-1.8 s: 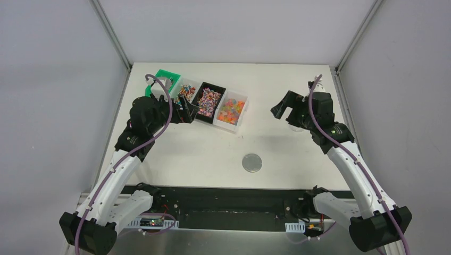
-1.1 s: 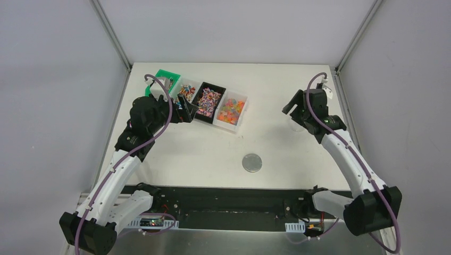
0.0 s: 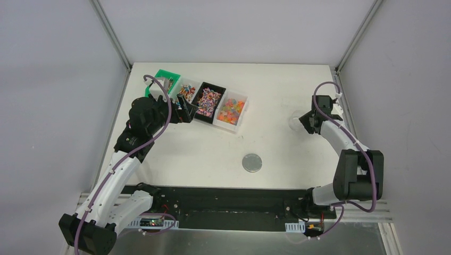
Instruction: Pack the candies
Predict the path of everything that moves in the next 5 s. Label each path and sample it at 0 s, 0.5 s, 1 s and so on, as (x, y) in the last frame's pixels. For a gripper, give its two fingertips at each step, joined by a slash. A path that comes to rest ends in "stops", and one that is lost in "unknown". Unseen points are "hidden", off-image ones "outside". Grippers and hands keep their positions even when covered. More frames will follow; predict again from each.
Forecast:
clear plastic jar: (297, 122) (294, 121) (286, 114) (251, 124) (230, 139) (227, 148) stops
robot's left gripper: (178, 104)/(197, 106) (178, 104)/(197, 106) (178, 104)/(196, 105) (170, 105)/(189, 104) (162, 106)/(182, 103) (162, 107)/(182, 104) (161, 109)/(182, 104) (141, 128)/(156, 114) (127, 150)/(136, 131) (124, 160)/(129, 140) (125, 163)/(128, 144)
robot's right gripper: (303, 121)/(306, 126) (302, 123)/(304, 125) (302, 118)/(302, 119) (258, 116)/(259, 117) (238, 135)/(238, 135) (236, 142)/(237, 142) (232, 140)/(238, 139) (230, 130)/(250, 127) (237, 125)/(258, 122) (240, 124)/(261, 120) (241, 118)/(262, 115)

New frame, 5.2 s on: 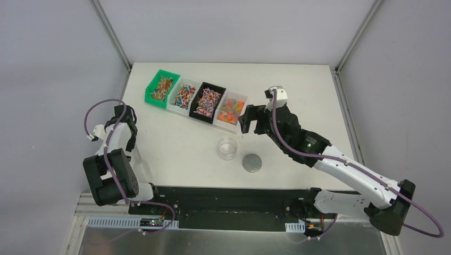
translucent plastic scoop: (141, 166) (141, 166) (144, 163) (155, 152) (170, 139) (185, 127) (197, 120) (204, 123) (216, 124) (227, 130) (235, 135)
robot's left gripper: (123, 160)/(129, 142) (128, 154)/(135, 139) (131, 153)/(136, 144) (137, 146)/(138, 145) (144, 125)/(146, 123) (176, 99)/(177, 97) (199, 95)/(199, 95) (207, 100)/(207, 101) (205, 97)/(209, 105) (200, 100)/(207, 114) (219, 113)/(222, 127)
robot's right gripper: (240, 117)/(262, 114) (239, 115)/(261, 112) (239, 114)/(261, 111) (239, 116)/(261, 113) (229, 118)/(249, 115) (212, 115)/(222, 112) (204, 111)/(208, 106) (200, 115)/(200, 113) (210, 119)/(211, 115) (224, 132)/(224, 127) (229, 139)/(229, 134)

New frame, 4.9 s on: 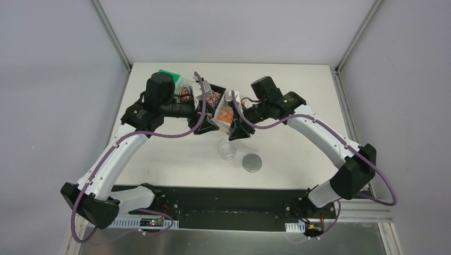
translucent plastic scoop: (235, 135) (234, 134) (221, 120) (225, 113) (223, 113) (222, 113) (221, 113) (222, 113) (221, 113) (216, 109) (214, 107)
robot's left gripper: (216, 110)/(220, 126) (221, 121)/(222, 125) (215, 113)/(217, 117) (211, 106)/(214, 108) (211, 107)/(214, 109) (210, 105)/(214, 108) (208, 103)/(217, 109) (211, 103)/(218, 107) (214, 105)/(217, 107) (207, 100)/(211, 103) (210, 101)/(213, 103)
robot's right gripper: (229, 138)/(229, 133) (229, 138)/(229, 133) (231, 135)/(233, 118) (225, 120)/(233, 100) (215, 116)/(218, 105) (213, 111)/(215, 106) (211, 108)/(213, 104) (211, 110)/(213, 105) (212, 111)/(214, 106) (224, 127)/(238, 105) (247, 117)/(269, 105)

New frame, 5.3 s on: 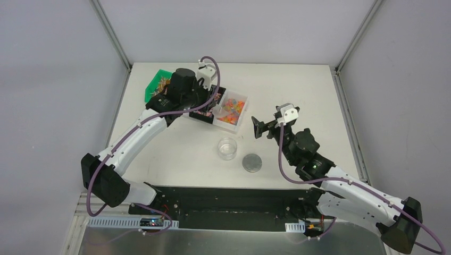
translucent plastic scoop: (216, 108) (224, 107) (223, 110) (223, 110) (224, 110) (224, 111) (225, 112) (224, 113) (223, 114) (221, 114) (219, 112)
robot's left gripper: (212, 100)/(216, 102) (218, 106)/(221, 108) (221, 106)/(224, 108) (219, 110)/(223, 112) (216, 112)/(220, 114) (216, 113)/(219, 115) (216, 115)/(220, 116) (215, 117)/(218, 119) (213, 117)/(217, 118) stops
robot's right gripper: (253, 116)/(276, 106) (263, 113)/(287, 107) (265, 114)/(290, 108) (264, 114)/(288, 109) (265, 113)/(289, 108) stops

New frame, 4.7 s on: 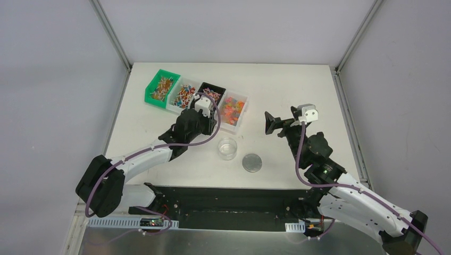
translucent plastic scoop: (221, 113) (218, 111) (218, 106) (217, 104) (214, 111) (213, 119) (212, 128) (211, 136) (211, 143) (213, 144) (212, 137)
portion of orange and pink candies: (230, 109) (229, 107) (229, 101) (228, 99) (224, 107) (222, 117) (221, 126) (219, 135) (221, 143) (227, 148) (227, 149)
robot's left gripper: (211, 118)/(215, 119) (210, 116)/(214, 118) (207, 110)/(211, 112) (202, 109)/(206, 112) (199, 117)/(203, 121) (197, 126)/(200, 130) (196, 131)/(199, 135) (196, 137)/(199, 141) (197, 143)/(199, 147) stops

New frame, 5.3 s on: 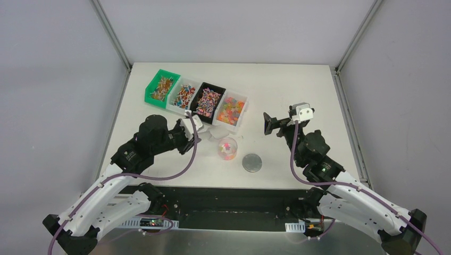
translucent plastic scoop: (211, 132) (218, 111) (221, 105) (224, 106) (227, 109) (225, 112) (224, 112) (222, 111) (221, 110) (220, 109) (219, 104)
robot's left gripper: (198, 133)/(201, 137) (208, 110)/(212, 112) (214, 108)/(218, 110) (217, 111)/(221, 113) (217, 111)/(221, 113) (214, 118)/(217, 120) (214, 116)/(217, 118) (213, 114)/(217, 116) (211, 114)/(215, 116) (210, 112)/(214, 115) (206, 111)/(210, 114)

